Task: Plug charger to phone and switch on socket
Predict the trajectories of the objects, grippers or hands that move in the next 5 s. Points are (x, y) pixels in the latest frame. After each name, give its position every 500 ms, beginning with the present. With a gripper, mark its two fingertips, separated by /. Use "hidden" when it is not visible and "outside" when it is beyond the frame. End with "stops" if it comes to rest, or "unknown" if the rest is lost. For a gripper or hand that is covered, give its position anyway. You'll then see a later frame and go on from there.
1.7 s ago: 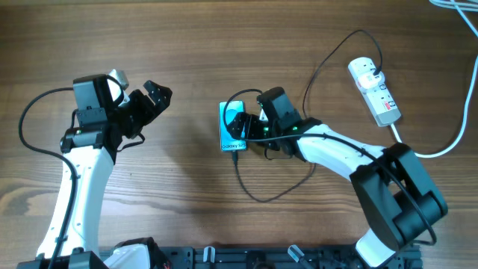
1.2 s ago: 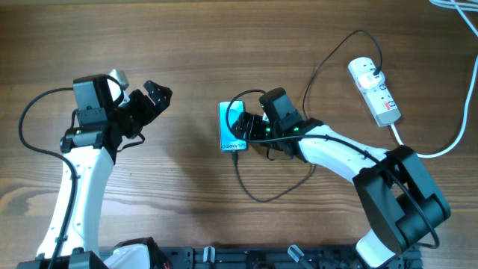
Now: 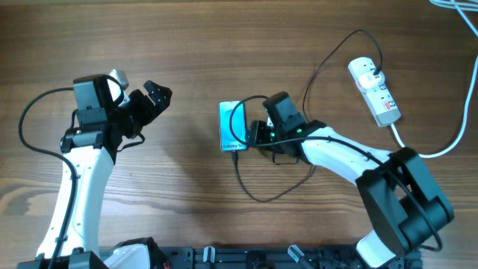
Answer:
robot's right gripper: (247, 138)/(264, 142) (254, 119)/(291, 119) (268, 112)/(305, 110) (299, 110)/(339, 115) (334, 109)/(371, 123) (336, 109)/(374, 123) (385, 81)/(418, 104) (397, 73)/(425, 96) (392, 80)/(423, 97) (388, 83)/(418, 98) (384, 86)/(413, 100)

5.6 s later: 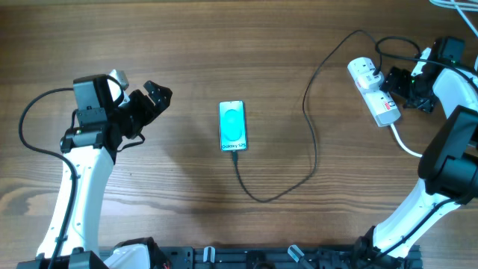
robot's left gripper: (147, 114)/(170, 92) (147, 114)/(170, 92) (147, 114)/(170, 92) (147, 114)/(170, 92) (147, 114)/(170, 92) (147, 114)/(170, 92) (136, 103)/(162, 84) (139, 120)/(164, 100) (150, 122)/(176, 116) (154, 137)/(181, 134) (157, 150)/(184, 147)
robot's right gripper: (381, 88)/(411, 102) (378, 85)/(410, 99) (371, 74)/(405, 84) (377, 56)/(410, 65) stops

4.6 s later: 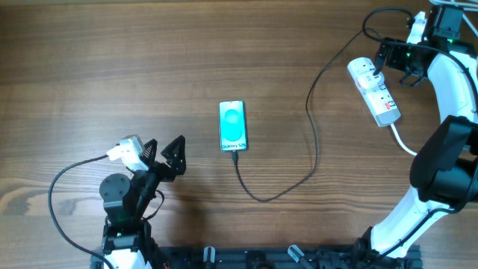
robot's left gripper: (156, 141)/(182, 138) (157, 153)/(184, 150) (154, 142)/(187, 149) (145, 141)/(181, 146) stops
robot's right gripper: (377, 55)/(411, 64) (377, 55)/(411, 64) (377, 55)/(411, 64) (377, 55)/(411, 64) (377, 55)/(411, 64) (377, 55)/(411, 64) (377, 55)/(411, 64) (380, 51)/(415, 60) (399, 28)/(439, 37) (388, 68)/(428, 77) (369, 120)/(406, 129)

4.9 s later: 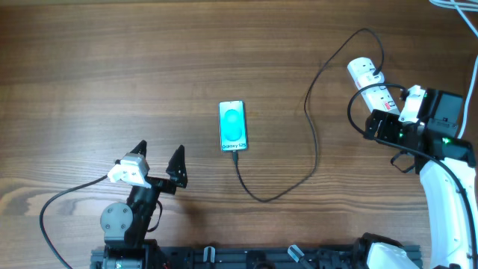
robot's right gripper: (368, 121)/(405, 130) (367, 115)/(406, 123) (339, 118)/(375, 114) (330, 149)/(365, 143) (329, 158)/(364, 152) (338, 144)/(377, 138) (344, 140)/(386, 133) stops

